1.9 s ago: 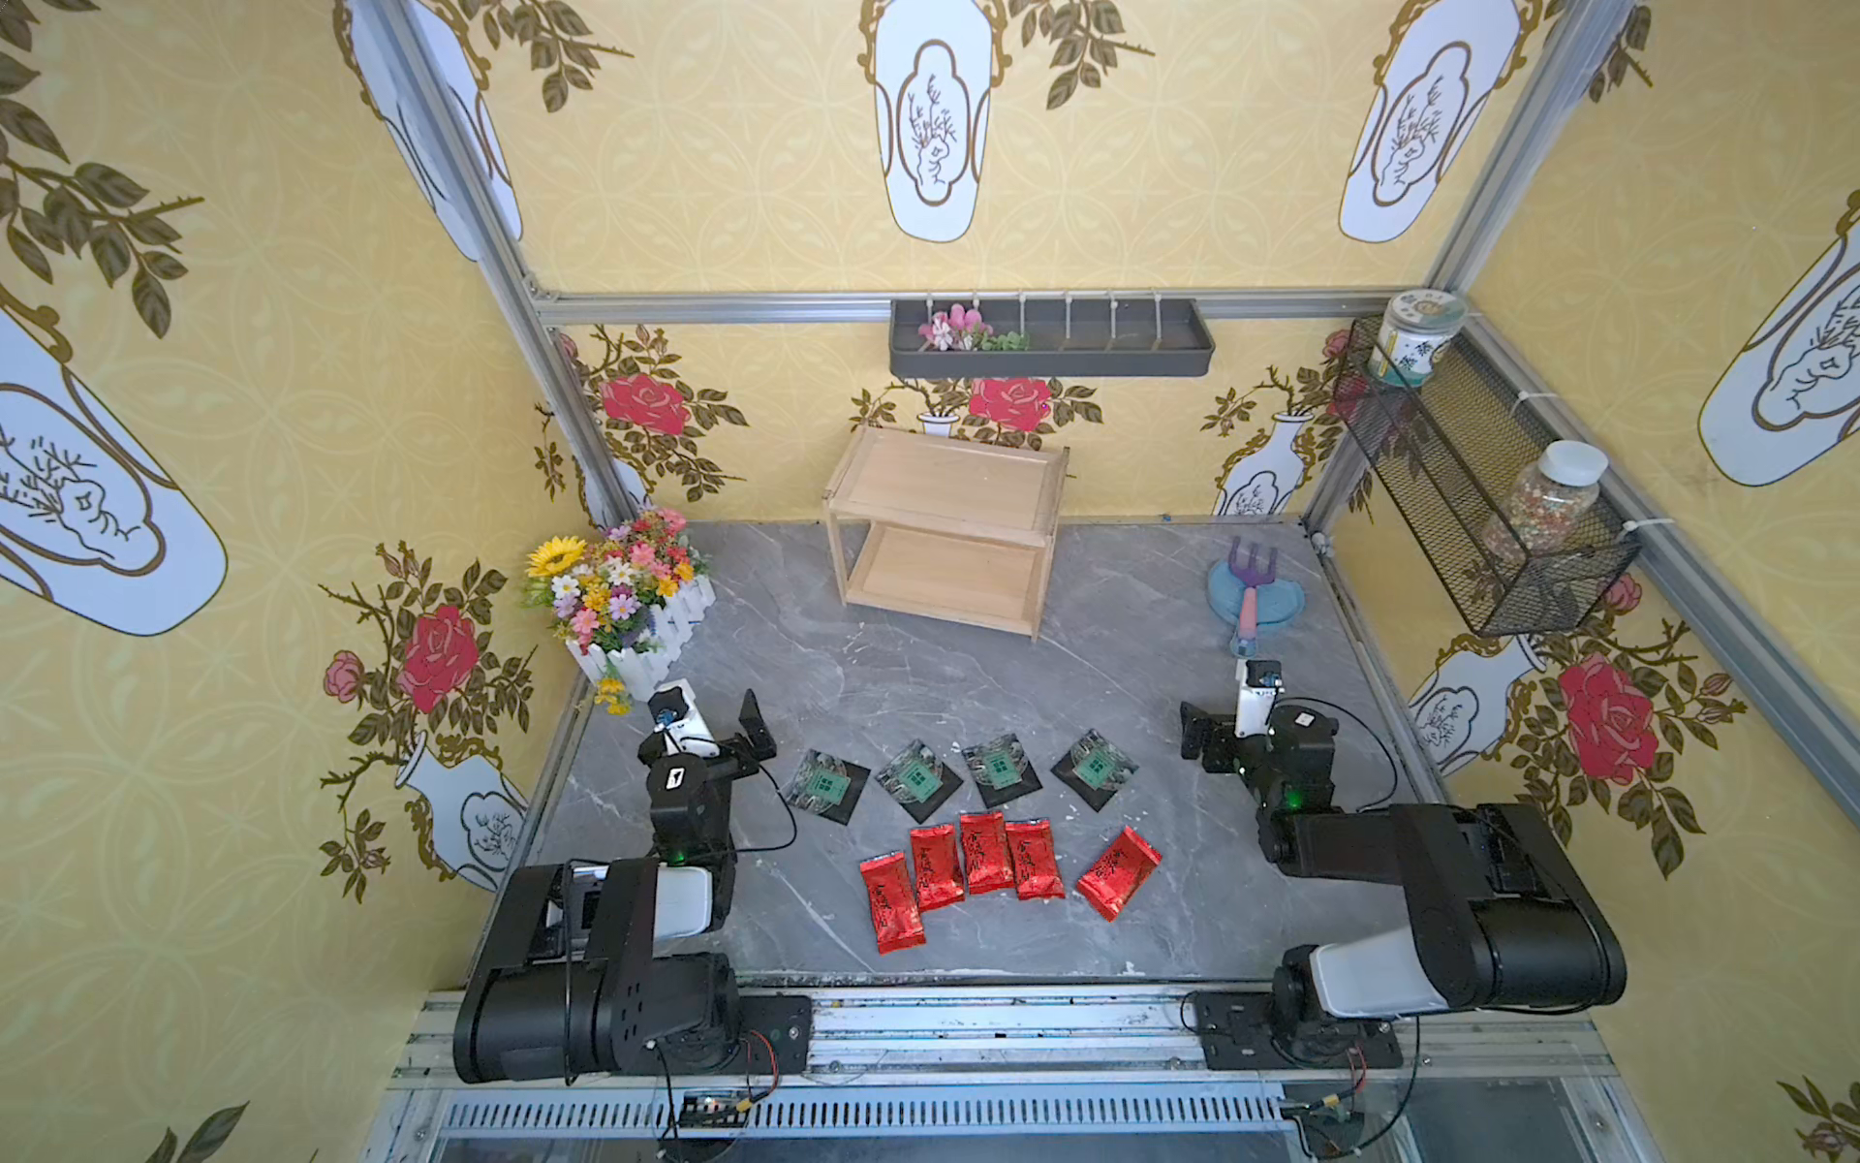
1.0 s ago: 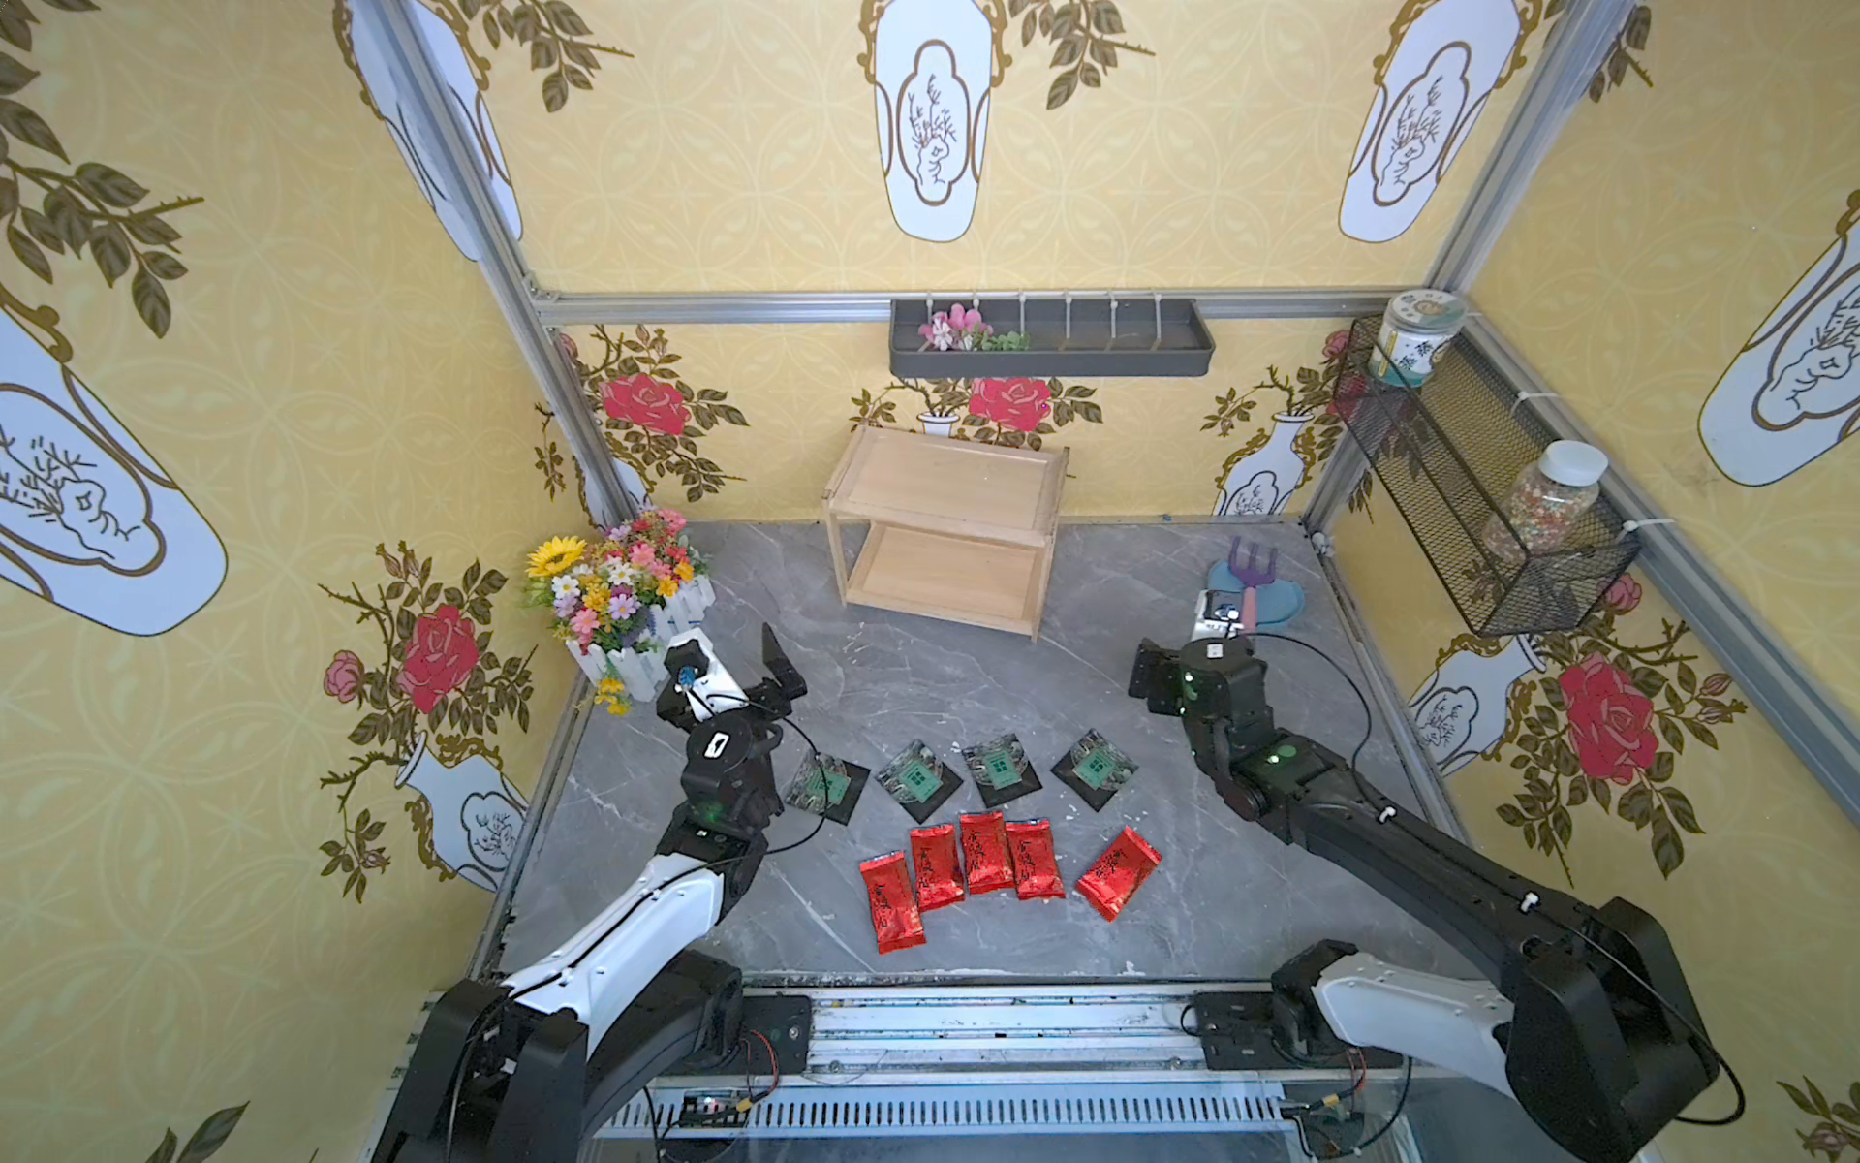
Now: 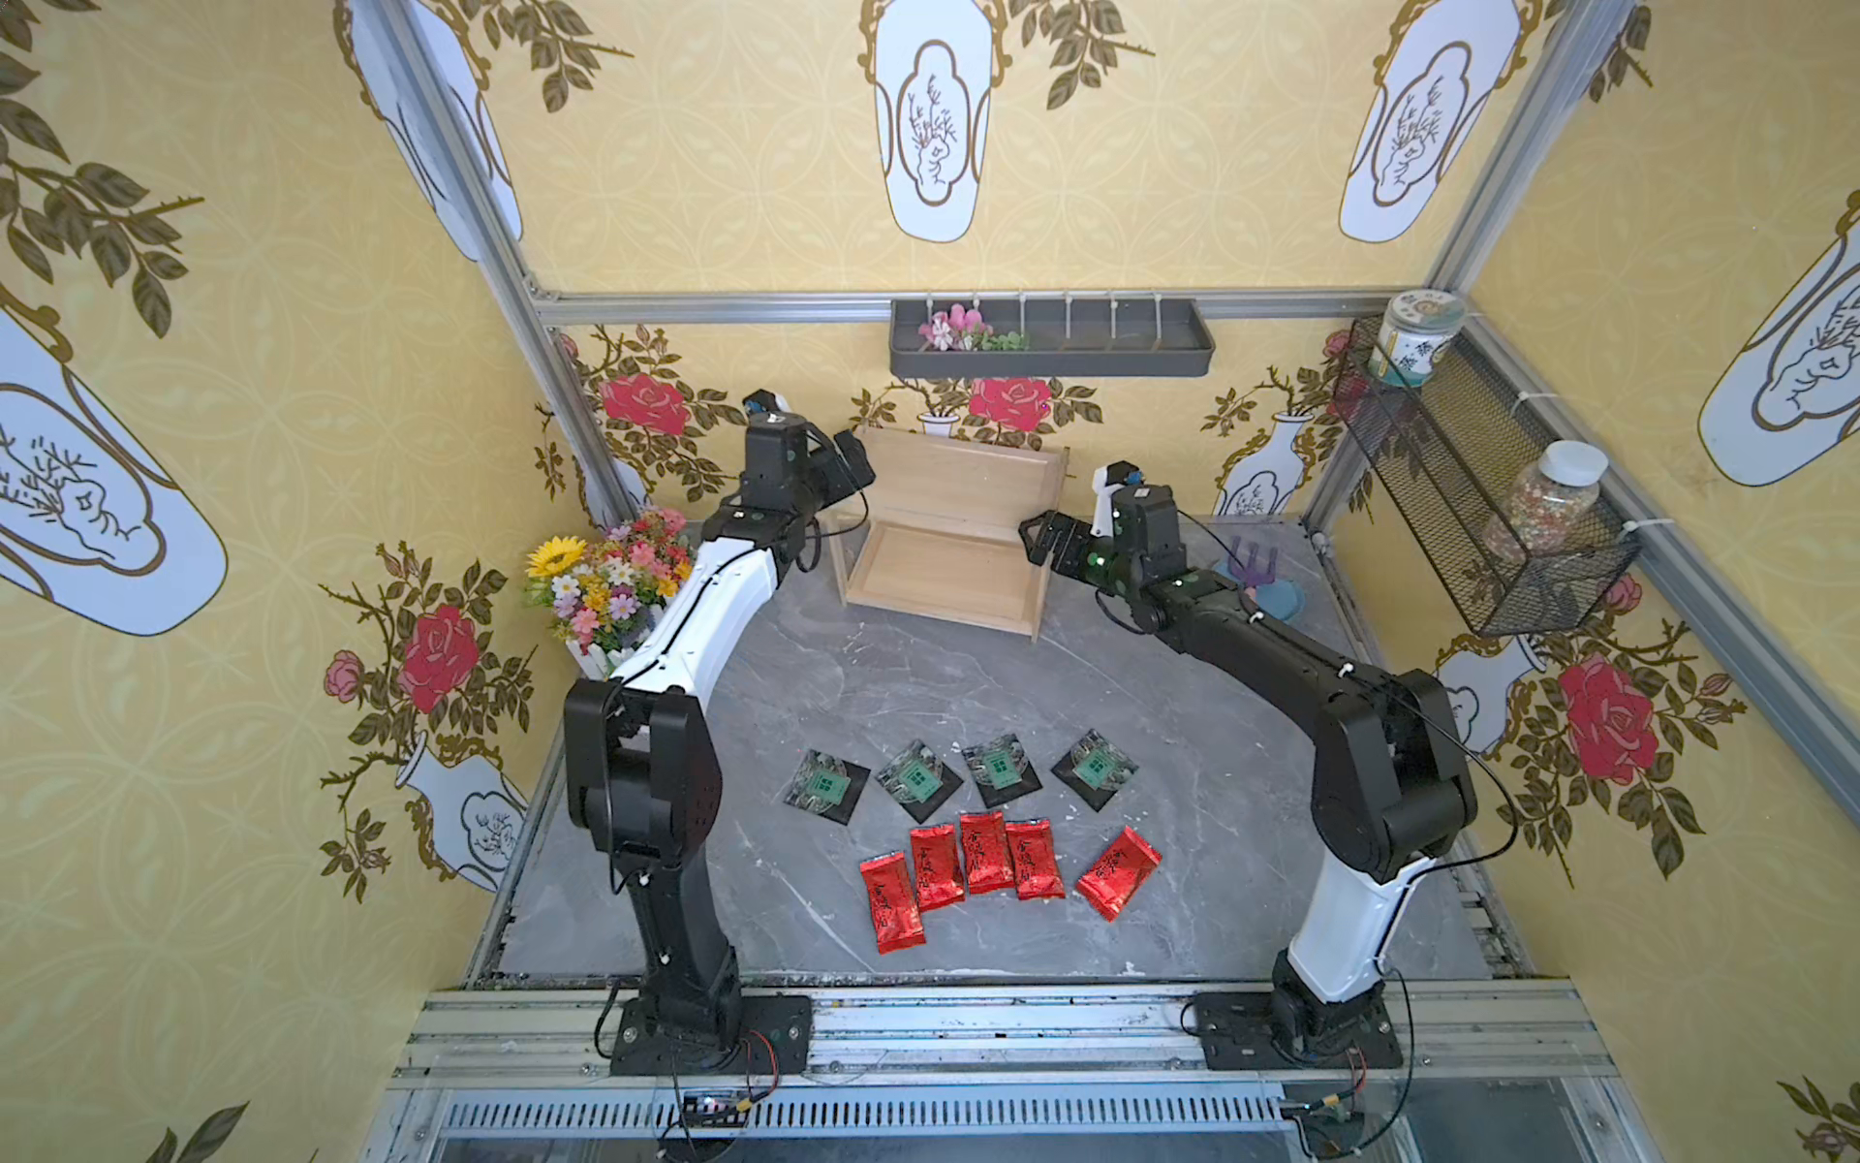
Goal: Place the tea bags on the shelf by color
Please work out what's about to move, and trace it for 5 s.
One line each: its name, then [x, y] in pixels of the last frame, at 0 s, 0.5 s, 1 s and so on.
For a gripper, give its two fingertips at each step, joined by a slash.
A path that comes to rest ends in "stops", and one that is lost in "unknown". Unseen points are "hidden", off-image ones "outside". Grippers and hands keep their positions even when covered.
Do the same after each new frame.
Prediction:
wooden two-tier shelf: [945, 529] [947, 529] [964, 543] [975, 550] stops
robot's left gripper: [793, 474]/[855, 449] [827, 490]/[875, 464] [853, 523]/[896, 500] [862, 537]/[904, 516] [871, 544]/[912, 522] [870, 550]/[912, 528] [835, 538]/[883, 513] [849, 694]/[887, 672] [889, 778]/[918, 760] stops
robot's right gripper: [1020, 528]/[1072, 545] [1010, 508]/[1056, 525] [1028, 512]/[1066, 525] [1036, 520]/[1078, 531] [1044, 523]/[1088, 536] [1048, 526]/[1092, 540] [1084, 509]/[1132, 524] [980, 687]/[1019, 676] [946, 752]/[966, 743] [943, 763]/[959, 759] [946, 759]/[957, 760]

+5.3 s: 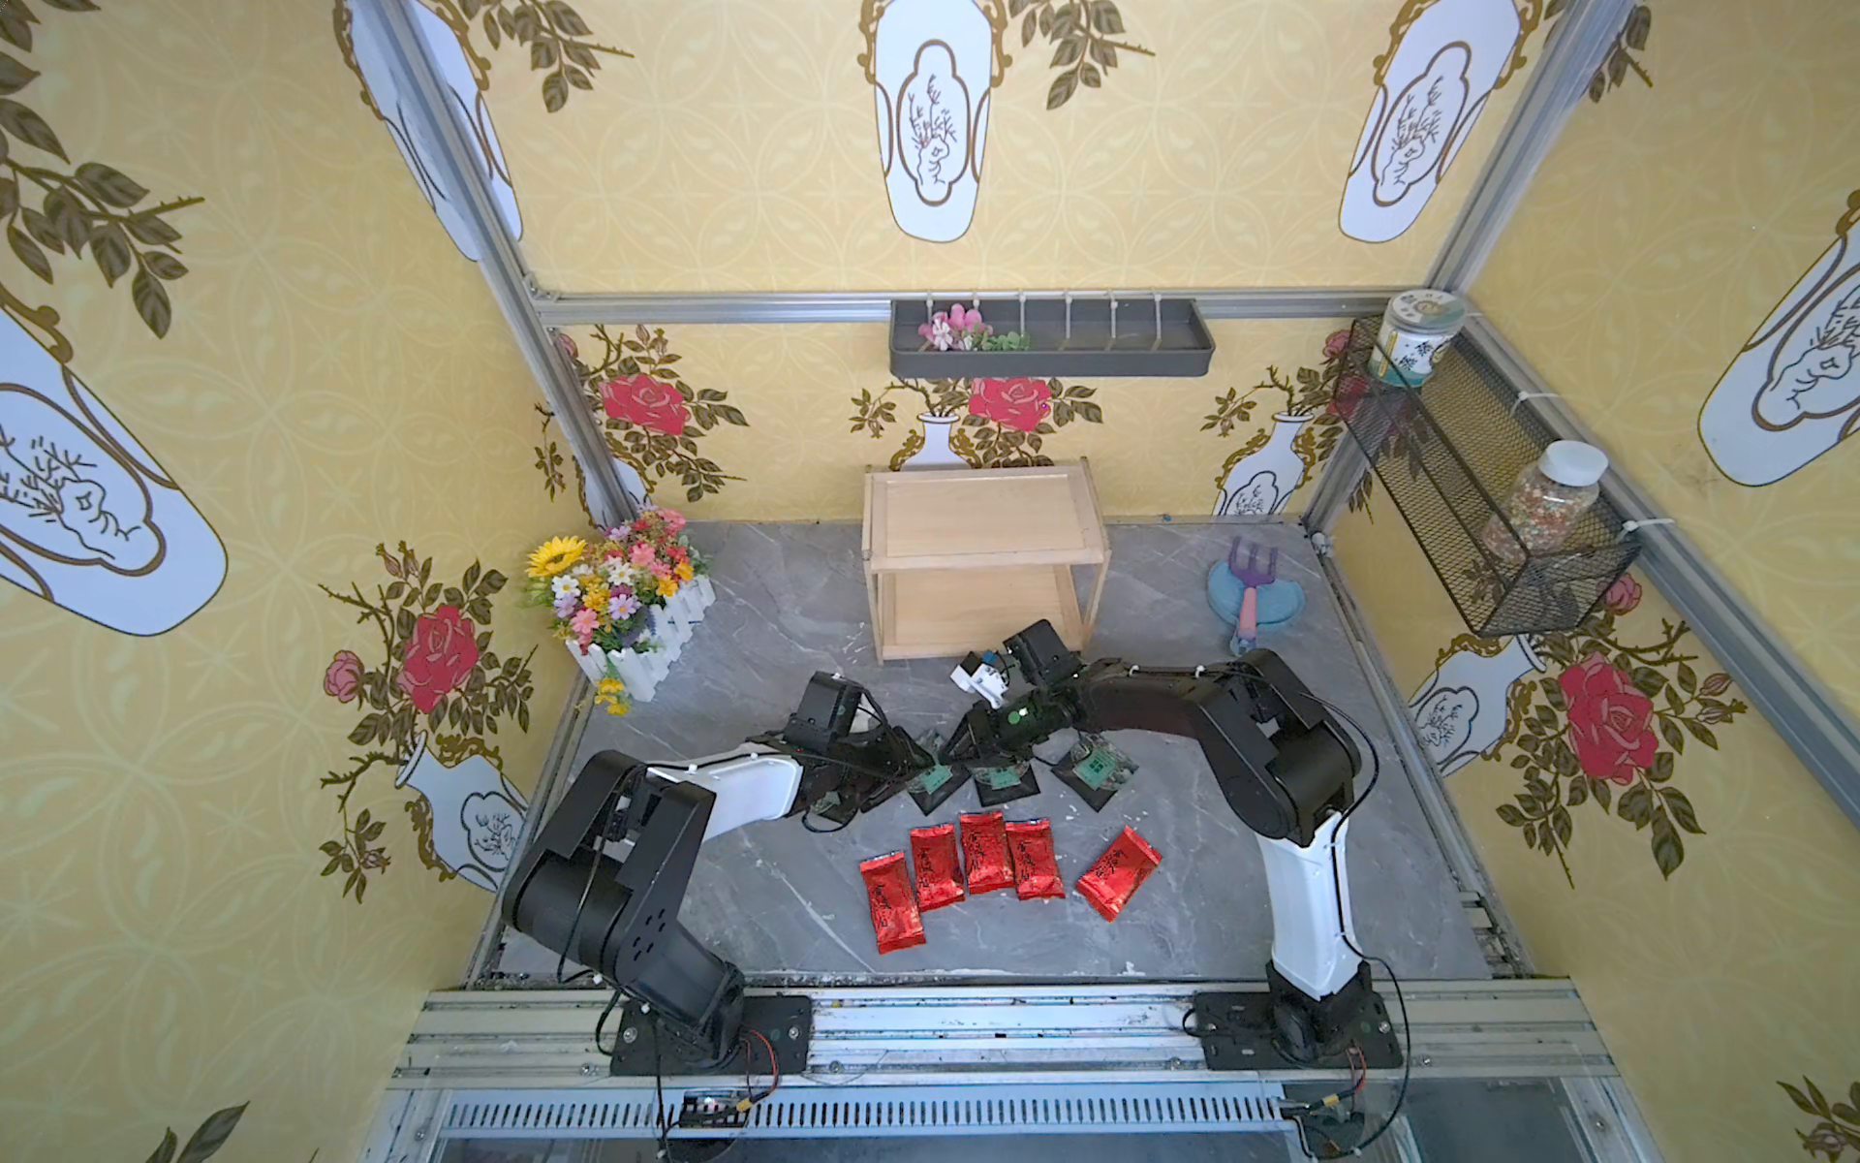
green tea bag: [927, 773] [931, 768] [937, 734] [938, 631] [922, 558] [908, 518] stops
robot's left gripper: [901, 780]/[930, 763] [900, 778]/[928, 761] [878, 718]/[908, 700] [842, 662]/[873, 640] [829, 645]/[861, 622] [824, 645]/[855, 621] [821, 650]/[852, 626] [818, 652]/[849, 628] [816, 652]/[846, 629] [823, 658]/[853, 635] [914, 703]/[947, 692]
robot's right gripper: [942, 760]/[951, 761] [951, 757]/[952, 758] [962, 733]/[963, 734] [963, 615]/[963, 616] [937, 527]/[937, 527] [927, 520]/[928, 521] [919, 526]/[919, 527] [913, 520]/[922, 528] [929, 511]/[945, 522] [955, 521]/[960, 523] [1006, 651]/[1015, 652]

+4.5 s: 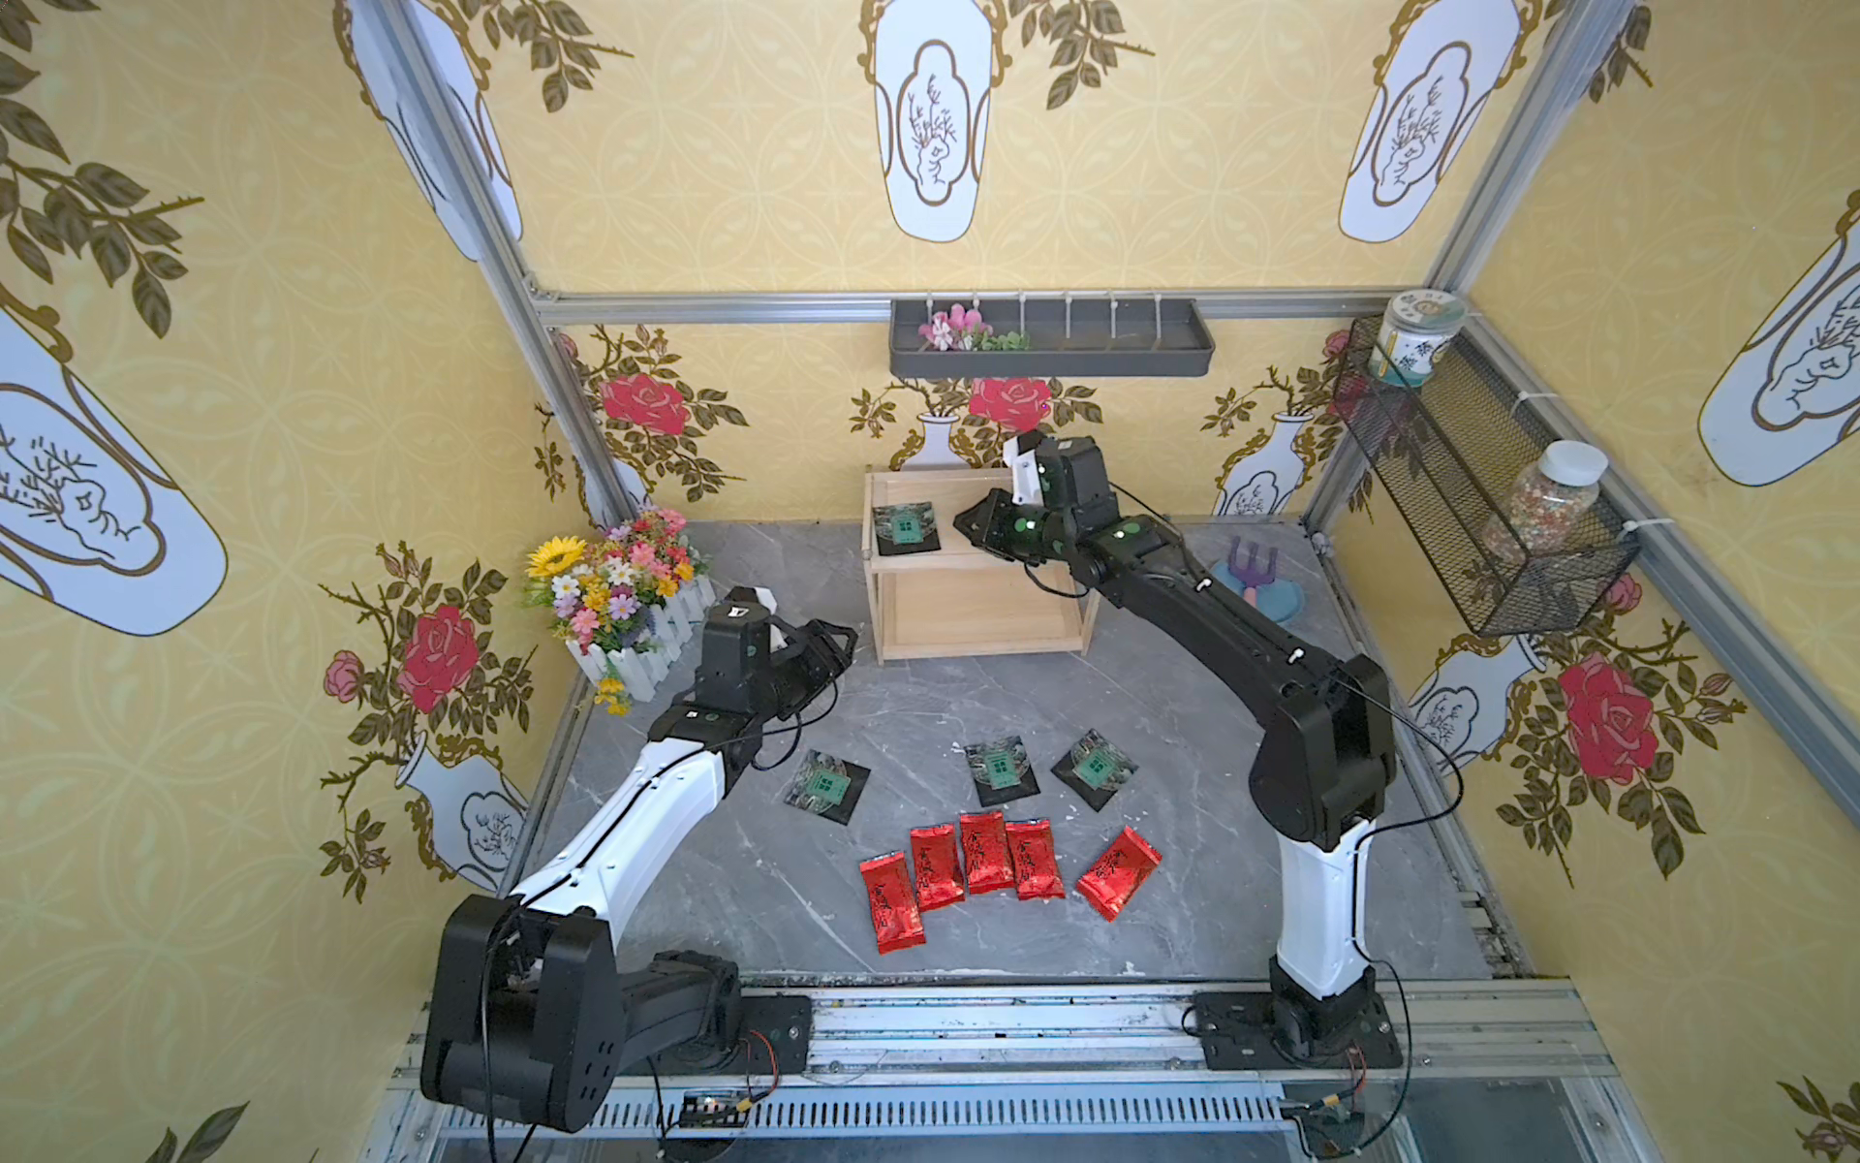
green tea bag: [1000, 770] [1000, 770] [1000, 770] [1000, 770] [1000, 770] [1000, 768] [1000, 768] [1000, 768] [1001, 765] [1007, 752] [1014, 734]
robot's left gripper: [823, 658]/[853, 635] [913, 703]/[947, 691] [982, 734]/[1013, 729] [983, 757]/[1011, 752] [980, 764]/[1007, 760] [980, 769]/[1004, 765] [981, 769]/[1004, 764] [979, 770]/[1003, 766] [979, 770]/[1002, 766] [967, 726]/[992, 721] [939, 711]/[965, 705]
robot's right gripper: [954, 521]/[960, 523] [1006, 650]/[1015, 651] [1033, 741]/[1046, 742] [1034, 752]/[1047, 755] [1031, 750]/[1046, 755] [1028, 755]/[1043, 761] [1023, 750]/[1025, 751] [1020, 751]/[1025, 754] [1018, 752]/[1018, 753] [1025, 734]/[1026, 735] [1030, 716]/[1031, 716]

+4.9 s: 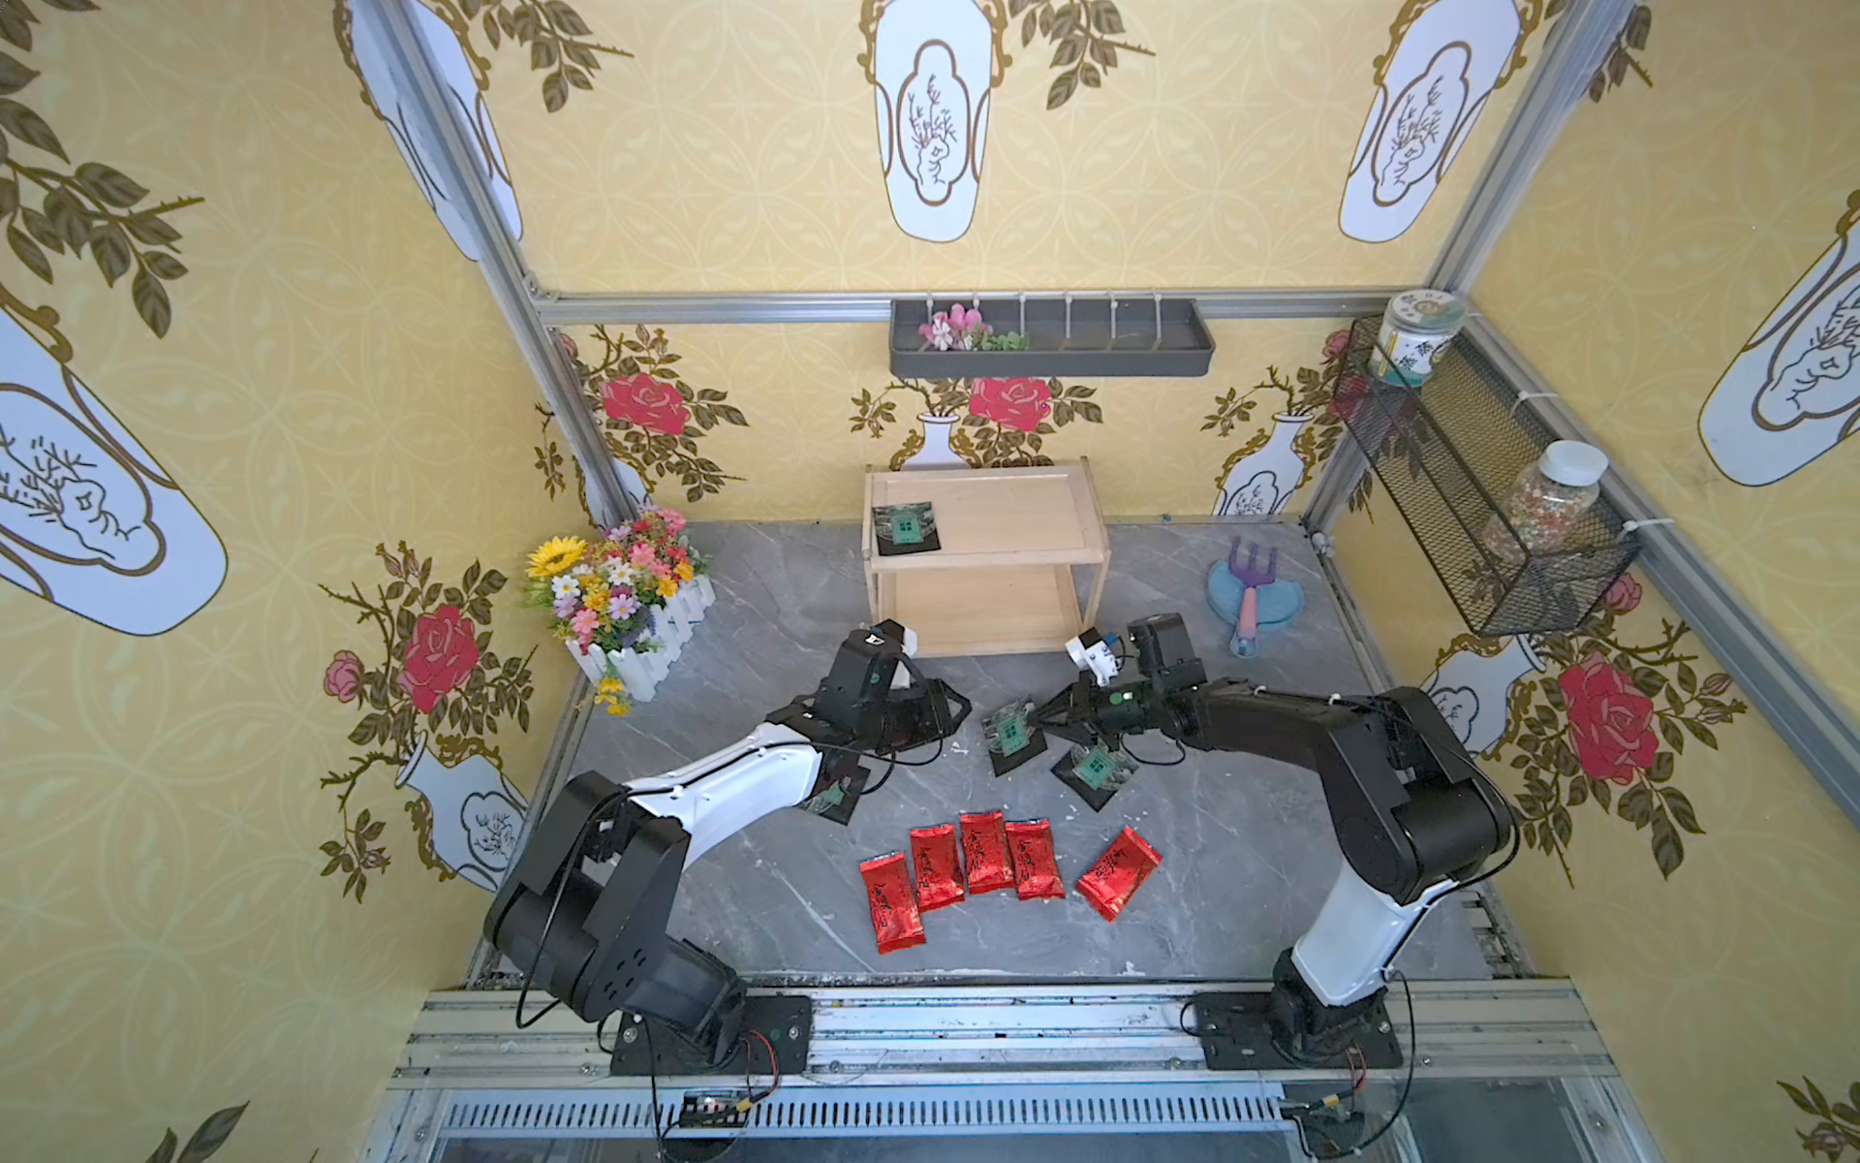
green tea bag: [1014, 736] [1015, 726] [1016, 717] [1017, 709] [1017, 709] [1017, 709] [1017, 709] [1007, 638] [988, 540] [971, 515] [966, 517]
robot's left gripper: [941, 711]/[967, 705] [931, 709]/[958, 702] [926, 705]/[952, 698] [924, 705]/[951, 697] [924, 706]/[951, 698] [924, 707]/[951, 699] [924, 706]/[950, 698] [920, 676]/[947, 668] [905, 653]/[931, 644] stops
robot's right gripper: [1030, 720]/[1030, 720] [1030, 701]/[1030, 702] [1032, 694]/[1032, 695] [1034, 693]/[1034, 693] [1034, 692]/[1034, 692] [1034, 692]/[1034, 692] [1034, 692]/[1034, 692] [1027, 614]/[1028, 615] [1003, 510]/[1003, 511] [989, 506]/[989, 507] [983, 505]/[988, 508]

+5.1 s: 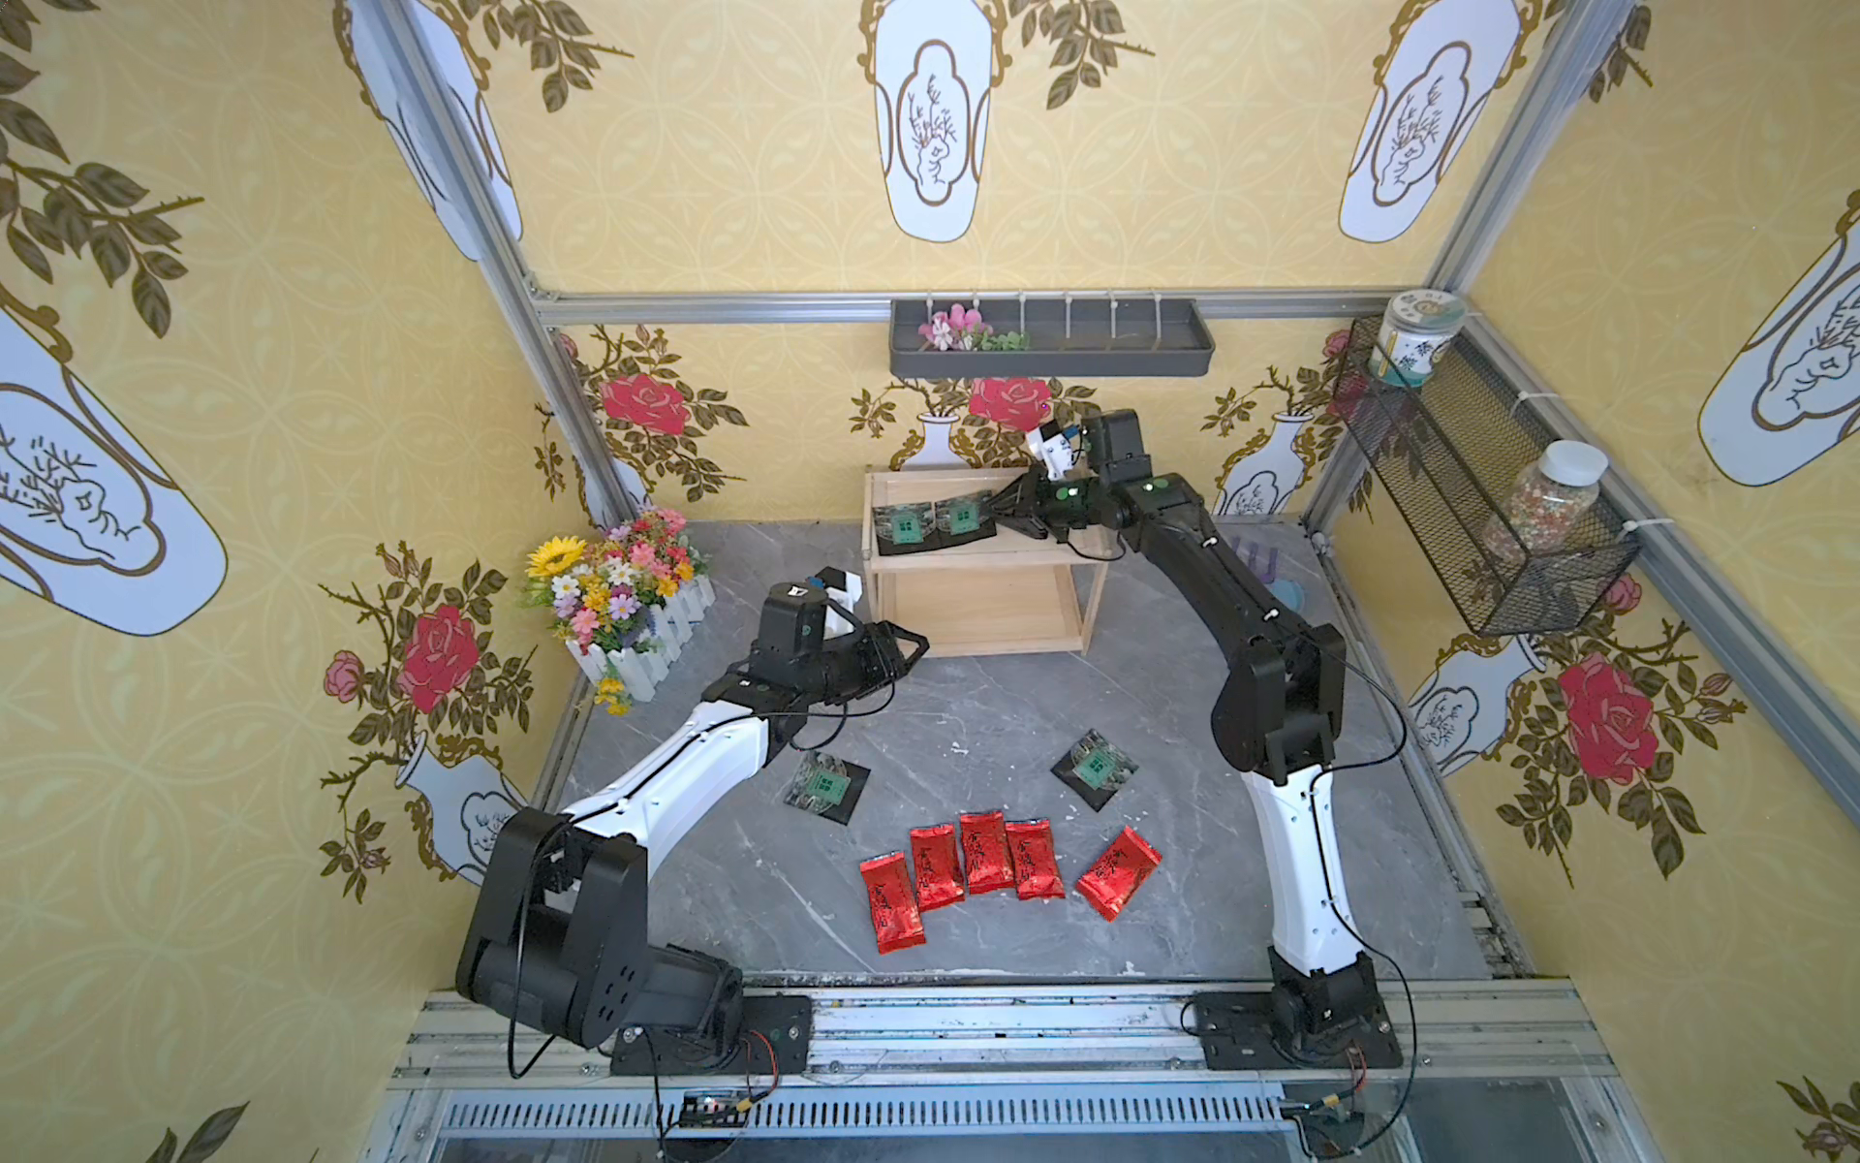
robot's left gripper: [899, 652]/[923, 643] [896, 650]/[921, 640] [871, 702]/[897, 689] [818, 811]/[847, 784] [795, 815]/[820, 784] [807, 791]/[829, 764] [815, 781]/[837, 756] [820, 766]/[842, 743] [831, 778]/[853, 756] stops
robot's right gripper: [981, 509]/[987, 513] [994, 489]/[1008, 498] [993, 601]/[1017, 604] [885, 736]/[904, 728] [835, 736]/[850, 729] [847, 755]/[862, 748] [867, 759]/[878, 759] stops

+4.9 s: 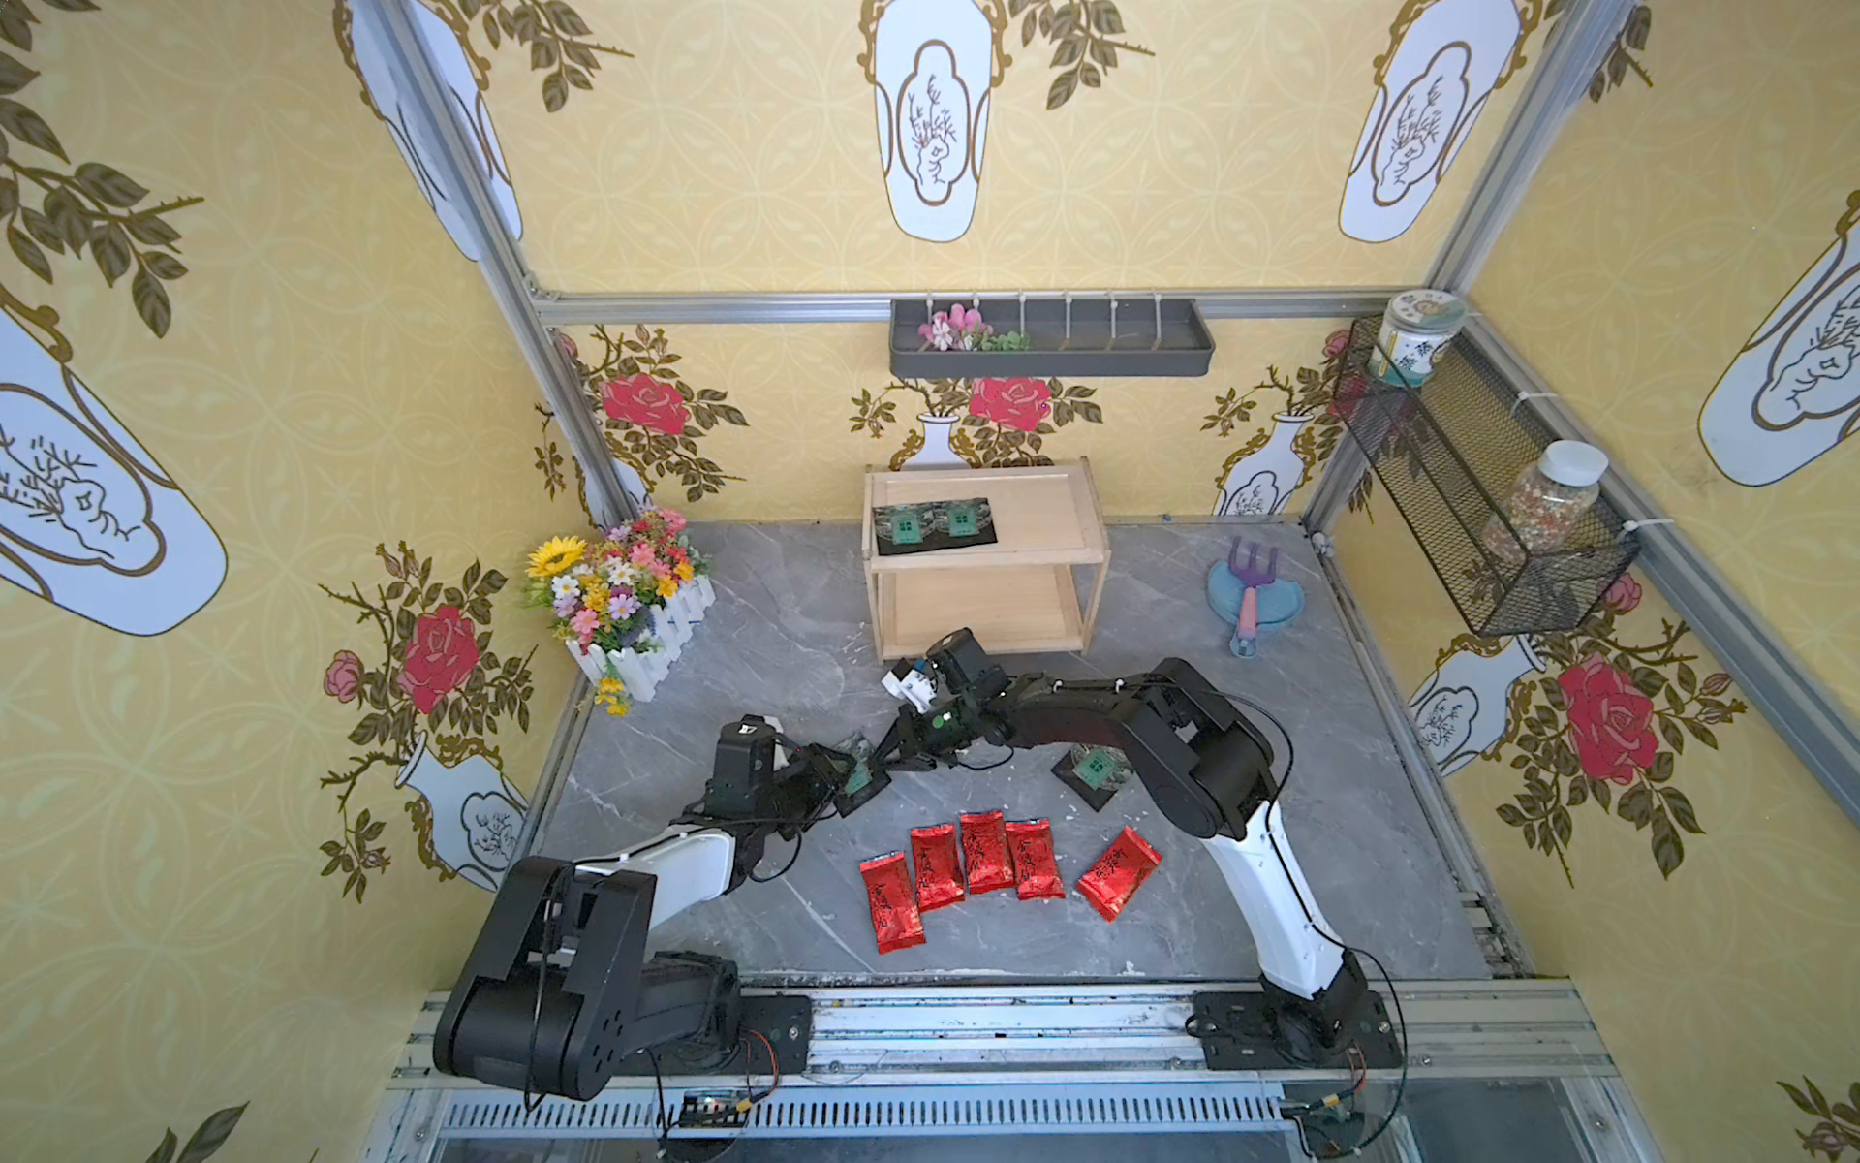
green tea bag: [854, 776] [872, 765] [923, 716] [1004, 575] [1025, 523] [1027, 509] [1024, 517] stops
robot's left gripper: [830, 782]/[852, 761] [823, 741]/[845, 720] [807, 691]/[833, 670] [830, 653]/[857, 635] [852, 636]/[879, 619] [856, 632]/[883, 616] [855, 630]/[882, 615] [854, 633]/[882, 618] [856, 641]/[883, 627] [927, 685]/[956, 674] [1009, 692]/[1041, 689]
robot's right gripper: [871, 765]/[872, 765] [885, 756]/[886, 757] [937, 717]/[937, 717] [1017, 575]/[1017, 576] [1046, 503]/[1047, 504] [1044, 507]/[1045, 507] [1043, 505]/[1048, 507] [1036, 515]/[1045, 518] [1043, 499]/[1061, 504] [1083, 641]/[1108, 643] [1103, 745]/[1127, 751]

